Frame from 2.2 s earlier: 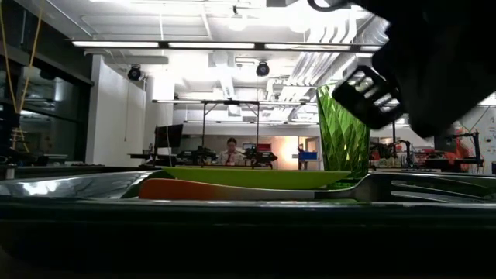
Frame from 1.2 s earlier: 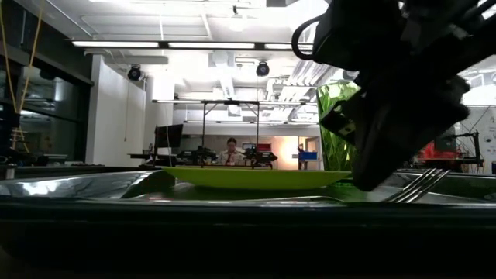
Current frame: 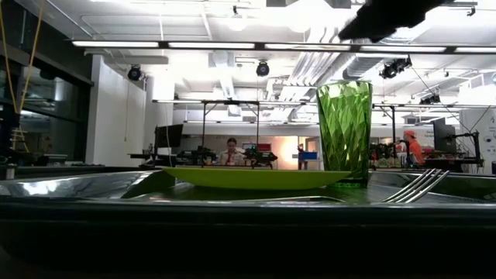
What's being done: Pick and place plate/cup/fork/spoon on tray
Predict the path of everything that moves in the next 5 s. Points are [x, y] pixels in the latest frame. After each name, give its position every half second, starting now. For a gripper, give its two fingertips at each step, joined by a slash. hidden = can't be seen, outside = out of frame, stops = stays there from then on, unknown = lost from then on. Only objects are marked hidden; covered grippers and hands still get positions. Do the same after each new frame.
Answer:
robot's right gripper: [340, 38]/[340, 38] [326, 52]/[326, 52] [343, 116]/[345, 117] [339, 159]/[346, 163] [327, 176]/[331, 178] [336, 186]/[339, 185] [347, 186]/[347, 186] [378, 173]/[378, 173] [351, 152]/[351, 152] [338, 175]/[345, 177] [343, 183]/[347, 183]

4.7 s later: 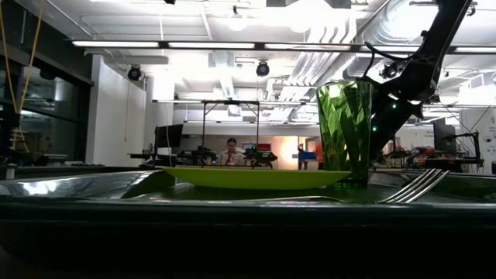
metal spoon: hidden hidden hidden hidden [330, 80] [306, 30] [296, 11] [286, 3] [272, 3] [265, 6] [261, 20]
robot's right gripper: [337, 181]/[345, 181] [353, 186]/[354, 185] [359, 177]/[359, 177] [357, 139]/[357, 139] [345, 89]/[345, 89] [309, 38]/[309, 38] [292, 9]/[292, 9] outside outside outside outside/[255, 1]

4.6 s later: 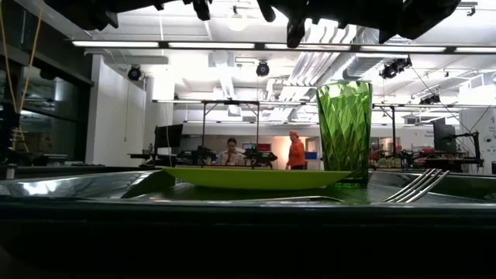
metal spoon: [264, 6] [260, 23] [255, 40] [250, 57] [252, 58] [262, 61] [262, 56] [258, 30] [290, 20] [379, 43] [319, 28]
robot's left gripper: outside outside [242, 20]/[242, 20] [253, 40]/[253, 40] [255, 41]/[255, 41] [266, 49]/[266, 49] [267, 47]/[267, 47] [248, 33]/[248, 30] [232, 31]/[236, 29] outside outside
robot's right gripper: outside outside/[256, 2] outside/[253, 7] [255, 1]/[257, 15] outside/[260, 13] outside/[254, 9] [250, 6]/[250, 7] outside outside outside outside

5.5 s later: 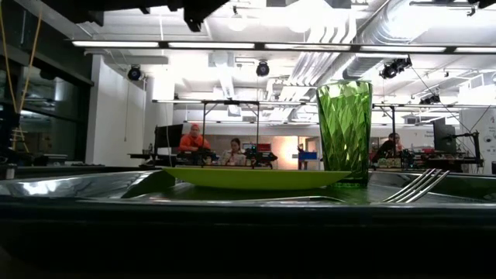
metal spoon: hidden hidden hidden hidden hidden [279, 78] [274, 131] [253, 156] [227, 163] [201, 161] [180, 160]
robot's left gripper: outside outside outside outside outside [179, 34]/[179, 34] [188, 143]/[188, 143] [157, 144]/[157, 144] [141, 143]/[141, 143] [98, 144]/[98, 144] [63, 136]/[63, 136]

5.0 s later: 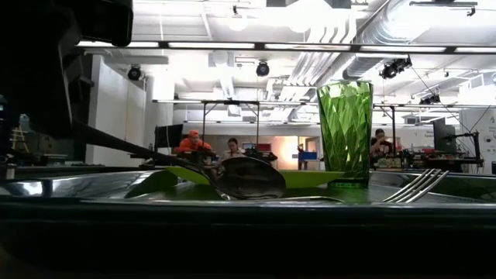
metal spoon: [180, 160] [183, 145] [240, 131] [262, 138] [284, 145] [297, 150] [303, 165] [303, 167] [303, 152] [306, 100] [289, 127]
robot's left gripper: [63, 136]/[63, 136] [63, 118]/[63, 118] [159, 117]/[159, 117] [180, 144]/[180, 144] [203, 139]/[203, 139] [215, 144]/[215, 144] [214, 158]/[214, 158] [206, 154]/[206, 154] [206, 150]/[206, 150] [194, 76]/[194, 76] [180, 123]/[180, 123]

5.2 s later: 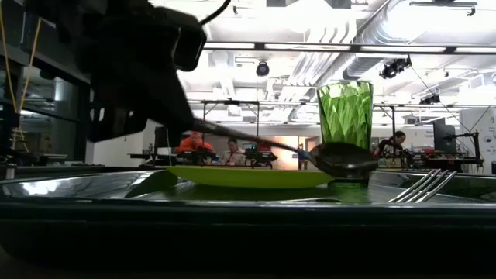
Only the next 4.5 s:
metal spoon: [281, 146] [271, 164] [267, 171] [267, 172] [267, 172] [267, 172] [264, 177] [252, 190] stops
robot's left gripper: [186, 128]/[186, 128] [187, 153]/[187, 152] [178, 163]/[179, 161] [181, 163]/[182, 161] [185, 163]/[185, 161] [185, 164]/[186, 161] [186, 166]/[188, 161] [186, 172]/[191, 154] [214, 56]/[217, 41] [219, 22]/[217, 4]
robot's right gripper: outside outside outside outside outside outside outside outside outside [368, 82]/[371, 104]

